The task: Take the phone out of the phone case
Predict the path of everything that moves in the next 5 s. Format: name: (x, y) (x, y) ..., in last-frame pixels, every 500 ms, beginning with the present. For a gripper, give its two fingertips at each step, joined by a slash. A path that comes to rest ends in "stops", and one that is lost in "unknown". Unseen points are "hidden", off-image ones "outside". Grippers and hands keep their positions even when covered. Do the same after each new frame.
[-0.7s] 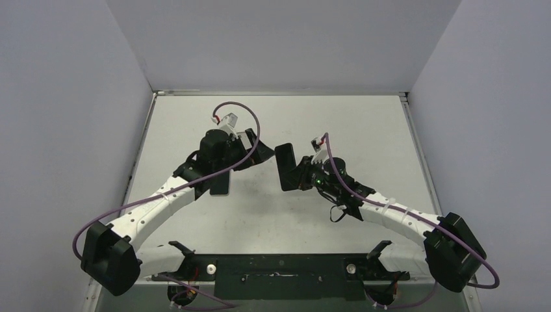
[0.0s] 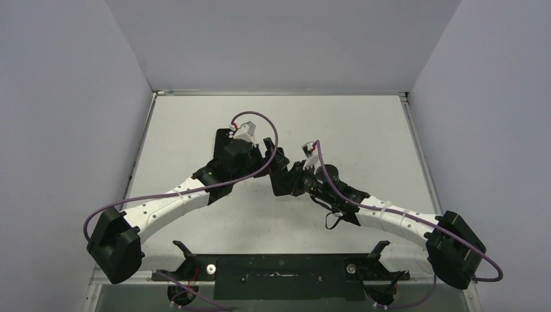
black phone: (280, 173) (268, 176) (256, 180) (245, 185) stops
robot's left gripper: (267, 165)/(288, 160) (268, 164)/(284, 160) (242, 171)/(260, 169) (236, 175)/(254, 175) (236, 179)/(253, 180) (233, 178)/(255, 179) (236, 176)/(258, 176) (236, 193)/(253, 193) (242, 184)/(251, 184) (239, 176)/(248, 177) (240, 191)/(260, 193)
robot's right gripper: (275, 180)/(277, 179) (271, 180)/(275, 179) (274, 178)/(292, 172) (285, 180)/(306, 175) (290, 180)/(310, 175) (290, 180)/(311, 175) (291, 181)/(311, 177) (291, 181)/(312, 177) (293, 180)/(314, 176) stops

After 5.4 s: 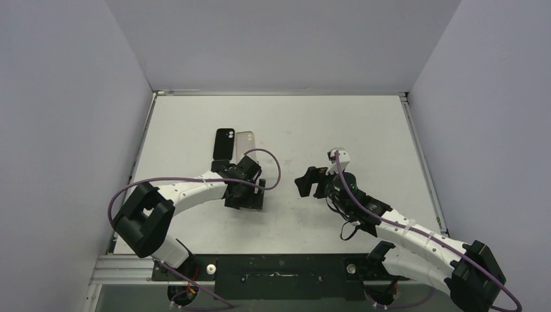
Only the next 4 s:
robot's left gripper: (239, 207)/(259, 209) (234, 200)/(255, 200) (236, 192)/(257, 191) (258, 157)/(280, 156) (260, 152)/(280, 152) (254, 151)/(275, 151) (240, 143)/(263, 140) (183, 150)/(211, 143) (153, 179)/(181, 167)
robot's right gripper: (296, 180)/(317, 176) (298, 179)/(319, 176) (300, 180)/(321, 177) (305, 180)/(328, 178) (314, 181)/(339, 180) (319, 180)/(345, 180) (336, 166)/(365, 170) (371, 155)/(402, 167) (378, 159)/(410, 171)

